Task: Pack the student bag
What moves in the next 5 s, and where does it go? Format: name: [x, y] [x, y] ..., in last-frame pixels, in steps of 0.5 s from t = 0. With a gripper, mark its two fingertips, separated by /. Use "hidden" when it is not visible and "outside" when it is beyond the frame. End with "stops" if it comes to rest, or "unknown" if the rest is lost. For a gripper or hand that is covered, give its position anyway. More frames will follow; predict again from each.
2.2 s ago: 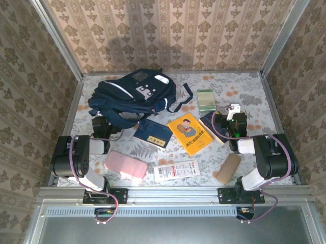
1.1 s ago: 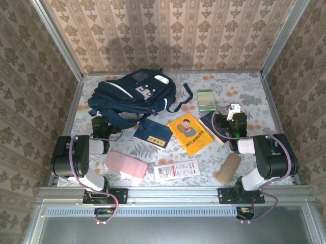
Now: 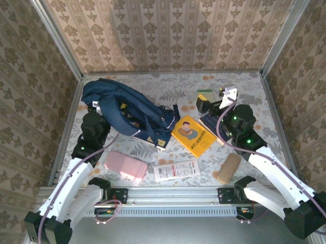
navy blue backpack: [129, 108] [140, 91] [155, 87] [160, 88] [164, 88] [166, 88] [169, 89] [170, 90] [170, 94] [170, 98] [170, 100]
robot's left gripper: [101, 101]/[122, 104] [113, 99]/[131, 97] [120, 123]/[137, 120] [119, 125]/[137, 124] [121, 126]/[139, 129] [120, 126]/[138, 128] [120, 129]/[139, 130] [114, 119]/[130, 113] [128, 114]/[139, 103] [131, 105]/[143, 94] [146, 112]/[158, 103]
robot's right gripper: [200, 94]/[221, 88] [195, 100]/[214, 98] [192, 100]/[204, 106] [163, 109]/[176, 109] [155, 112]/[166, 106] [154, 108]/[154, 108] [163, 100]/[163, 100] [165, 110]/[166, 109] [166, 124]/[172, 119] [176, 112]/[181, 109] [210, 104]/[216, 105]

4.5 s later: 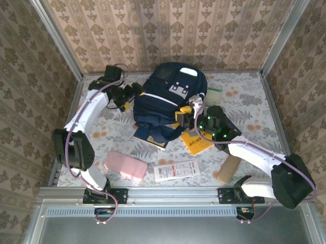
navy blue backpack: [170, 98] [170, 100] [170, 100] [171, 98] [168, 97] [165, 96] stops
robot's left gripper: [131, 106]/[142, 94] [146, 112]/[157, 103] [147, 121]/[156, 114] [149, 117]/[152, 115] [146, 100]/[146, 100] [138, 90]/[138, 90] [134, 94]/[134, 94] [133, 98]/[133, 98] [131, 96]/[131, 96] [132, 94]/[132, 94] [139, 94]/[139, 94]
robot's right gripper: [176, 113]/[181, 109] [210, 104]/[216, 105] [207, 106]/[213, 108] [204, 107]/[209, 109] [199, 102]/[207, 102] [188, 92]/[196, 91] [188, 97]/[195, 102] [185, 104]/[190, 111] [187, 101]/[188, 102] [191, 100]/[191, 101] [184, 102]/[195, 105]

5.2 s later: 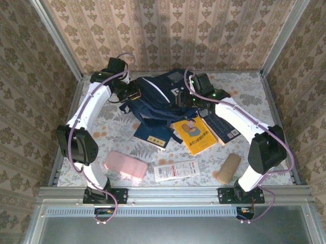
navy blue backpack: [163, 97] [166, 99] [166, 99] [163, 102] [160, 104] [159, 104] [159, 103] stops
robot's left gripper: [139, 96]/[139, 96] [138, 99]/[138, 99] [136, 100]/[136, 100] [125, 99]/[131, 97] [137, 114]/[144, 112] [145, 126]/[152, 123] [143, 130]/[150, 128] [140, 128]/[148, 126] [140, 131]/[147, 129] [146, 129]/[153, 129] [158, 131]/[167, 131]
robot's right gripper: [179, 100]/[191, 100] [155, 109]/[165, 102] [158, 109]/[158, 108] [158, 96]/[158, 96] [168, 100]/[171, 99] [180, 112]/[189, 115] [179, 114]/[185, 120] [189, 116]/[194, 122] [183, 116]/[186, 121] [181, 117]/[182, 117] [178, 110]/[178, 110]

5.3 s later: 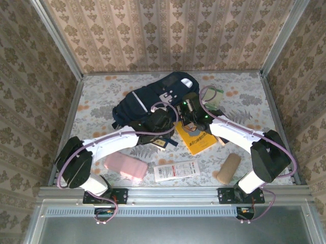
robot's left gripper: [162, 128]/[171, 128] [162, 121]/[169, 121] [165, 114]/[165, 114] [160, 117]/[160, 117] [154, 120]/[154, 120] [149, 124]/[149, 124] [144, 128]/[144, 128] [139, 131]/[139, 131] [143, 133]/[143, 133] [153, 129]/[153, 129] [156, 131]/[156, 131]
robot's right gripper: [177, 108]/[177, 109] [177, 107]/[177, 108] [176, 103]/[176, 104] [177, 103]/[177, 104] [179, 104]/[179, 105] [179, 107]/[180, 107] [177, 105]/[177, 106] [182, 106]/[182, 106] [187, 101]/[194, 105] [177, 110]/[183, 115] [164, 114]/[169, 121]

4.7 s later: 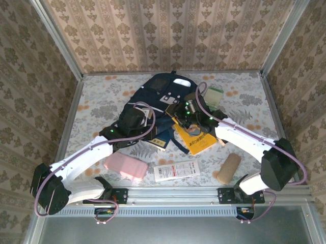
navy blue backpack: [159, 106] [159, 106] [160, 107] [160, 107] [162, 106] [164, 105] [166, 104] [164, 105] [162, 106] stops
robot's left gripper: [155, 130]/[155, 130] [156, 130]/[156, 130] [157, 130]/[157, 130] [158, 131]/[158, 131] [156, 130]/[156, 130] [149, 131]/[149, 131] [147, 133]/[147, 133] [154, 138]/[154, 138] [161, 133]/[161, 133] [165, 134]/[165, 134] [165, 134]/[165, 134]
robot's right gripper: [168, 111]/[173, 117] [168, 113]/[173, 120] [168, 117]/[173, 125] [168, 119]/[168, 119] [172, 116]/[172, 117] [177, 114]/[178, 115] [180, 110]/[181, 111] [181, 103]/[191, 109] [184, 112]/[191, 117] [174, 122]/[179, 128] [172, 123]/[173, 123]

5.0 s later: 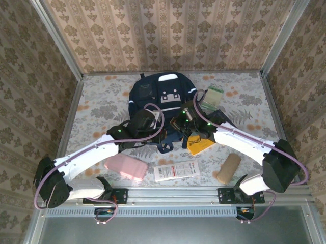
navy blue backpack: [162, 108] [164, 108] [164, 108] [156, 107] [151, 106] [149, 106] [148, 105] [147, 104] stops
robot's left gripper: [165, 134]/[165, 134] [161, 132]/[161, 132] [152, 134]/[152, 134] [150, 136]/[150, 136] [156, 135]/[156, 135] [158, 135]/[158, 135] [158, 134]/[158, 134] [158, 134]/[158, 134] [157, 133]/[157, 133] [151, 131]/[151, 131] [144, 132]/[144, 132]
robot's right gripper: [172, 123]/[173, 123] [176, 119]/[176, 120] [178, 117]/[179, 118] [173, 112]/[174, 112] [173, 104]/[180, 108] [174, 108]/[180, 113] [165, 122]/[170, 127] [160, 123]/[165, 128] [162, 125]/[162, 125] [163, 121]/[163, 121] [169, 118]/[169, 118]

